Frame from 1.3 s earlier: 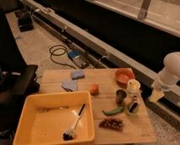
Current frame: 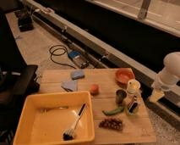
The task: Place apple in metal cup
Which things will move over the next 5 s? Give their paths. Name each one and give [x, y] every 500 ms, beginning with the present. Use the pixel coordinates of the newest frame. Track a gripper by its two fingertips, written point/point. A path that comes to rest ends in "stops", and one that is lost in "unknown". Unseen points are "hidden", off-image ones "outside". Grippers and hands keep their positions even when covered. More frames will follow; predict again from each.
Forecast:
robot's right gripper: [153, 103]/[154, 87] [153, 102]/[154, 87] [145, 102]/[144, 86] [131, 98]/[128, 82] [117, 95]/[113, 79] [117, 95]/[113, 80] [114, 94]/[111, 79] [102, 92]/[98, 78] [99, 89]/[95, 75] [100, 89]/[95, 74] [100, 91]/[96, 77]

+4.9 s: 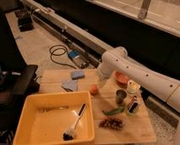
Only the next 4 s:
red apple: [94, 89] [94, 89] [94, 89] [94, 89] [97, 89] [107, 84] [118, 82] [120, 86] [121, 90]
robot's right gripper: [100, 90]/[96, 75] [99, 93]/[97, 80] [97, 95]/[95, 82] [96, 95]/[94, 85] [96, 90]/[96, 89] [103, 82]/[103, 81] [118, 81]/[118, 80] [124, 86]/[123, 85] [122, 94]/[122, 84]

